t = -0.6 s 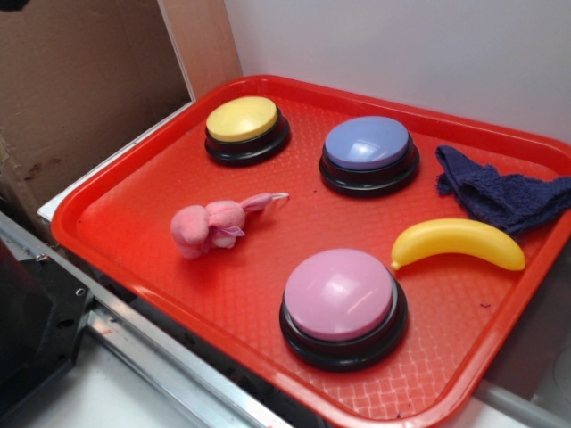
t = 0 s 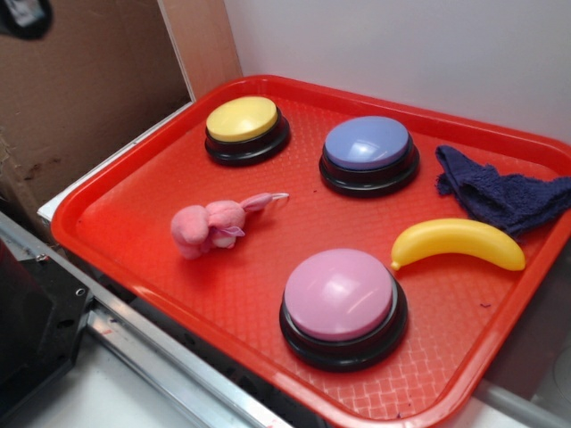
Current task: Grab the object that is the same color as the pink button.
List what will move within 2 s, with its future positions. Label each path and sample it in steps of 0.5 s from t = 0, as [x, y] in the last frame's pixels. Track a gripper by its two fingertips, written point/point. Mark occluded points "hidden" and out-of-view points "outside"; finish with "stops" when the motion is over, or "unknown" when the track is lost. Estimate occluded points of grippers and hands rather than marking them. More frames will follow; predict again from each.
pink plush bunny: [214, 225] [214, 225] [214, 225] [213, 242] [203, 225]
robot's right gripper: outside/[45, 32] [102, 128]/[162, 141] [179, 189]/[239, 204] [214, 232]/[268, 251] [226, 219]/[260, 228]

